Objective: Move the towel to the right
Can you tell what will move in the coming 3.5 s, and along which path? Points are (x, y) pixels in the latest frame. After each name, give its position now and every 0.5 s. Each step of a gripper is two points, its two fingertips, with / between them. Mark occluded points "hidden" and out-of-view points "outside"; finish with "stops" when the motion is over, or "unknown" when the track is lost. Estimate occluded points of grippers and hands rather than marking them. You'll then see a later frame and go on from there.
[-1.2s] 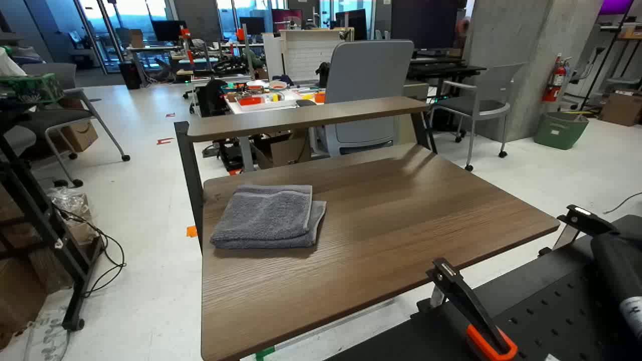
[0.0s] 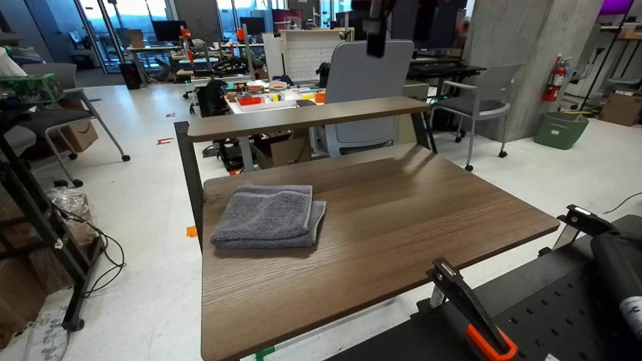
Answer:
folded gray towel: (268, 217) (268, 217) (268, 217) (269, 216) (276, 214) (297, 207) (328, 199) (370, 192)
gripper: (419, 41)/(379, 56) (350, 140)/(315, 162) (305, 176)/(271, 200) (294, 195)/(263, 219) (298, 201)/(269, 225) (314, 196)/(287, 219) (347, 189)/(320, 207) (395, 185)/(365, 195)

